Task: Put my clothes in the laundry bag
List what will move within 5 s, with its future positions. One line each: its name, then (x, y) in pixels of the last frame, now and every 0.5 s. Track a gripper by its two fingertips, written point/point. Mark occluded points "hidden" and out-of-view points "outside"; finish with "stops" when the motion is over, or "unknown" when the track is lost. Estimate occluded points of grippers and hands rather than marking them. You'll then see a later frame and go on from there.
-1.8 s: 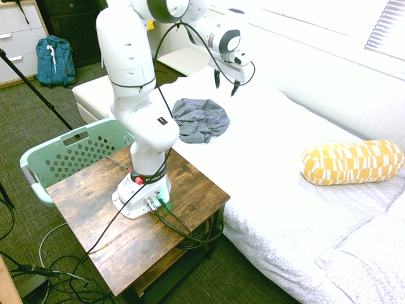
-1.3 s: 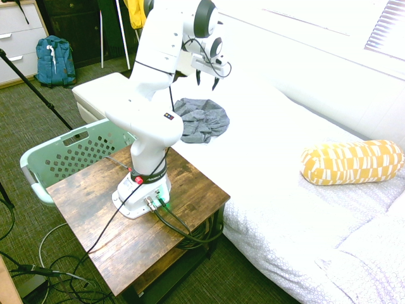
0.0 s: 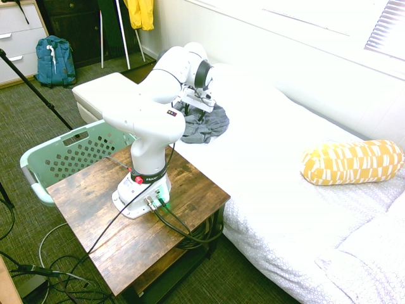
gray shirt: (200, 120) (200, 121) (200, 122) (201, 122) (201, 122) (200, 118) (178, 114) (151, 115) (137, 123) (133, 129) (142, 131)
robot gripper: (186, 116)/(199, 121) (187, 118)/(201, 122) (187, 119)/(201, 123) (192, 121)/(198, 123) (194, 118)/(199, 119) (192, 98)/(197, 99) (149, 88)/(155, 89) (111, 86)/(116, 86) (97, 106)/(103, 105) (91, 121)/(98, 118) (100, 112)/(115, 109)

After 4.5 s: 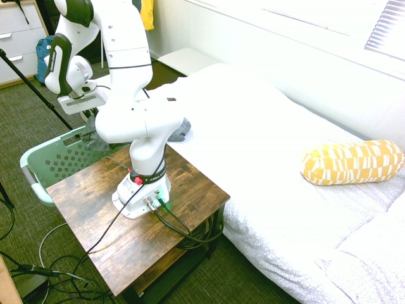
gray shirt: (133, 129) (142, 131) (147, 132) (147, 132) (147, 132) (147, 132) (147, 132) (147, 131) (147, 129) (143, 126) (120, 136)
robot gripper: (90, 122)/(97, 119) (99, 112)/(114, 109) (120, 101)/(140, 99) (153, 109)/(172, 110) (167, 119)/(184, 121) (167, 122)/(181, 125) (167, 124)/(178, 126) (168, 121)/(175, 122) (169, 111)/(174, 112) (161, 101)/(164, 102) (104, 111)/(108, 110)

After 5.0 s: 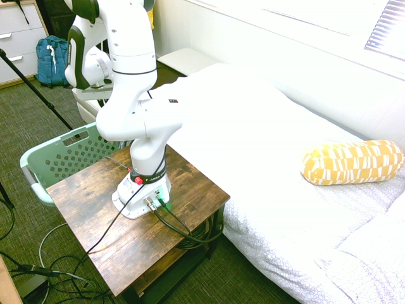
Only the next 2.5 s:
gray shirt: (120, 136) (113, 147) (114, 153) (116, 159) hidden hidden
robot gripper: (104, 111)/(108, 110) (93, 124)/(98, 123) (93, 127)/(103, 124) (94, 130)/(109, 125) (114, 117)/(132, 112) (152, 90)/(168, 89)

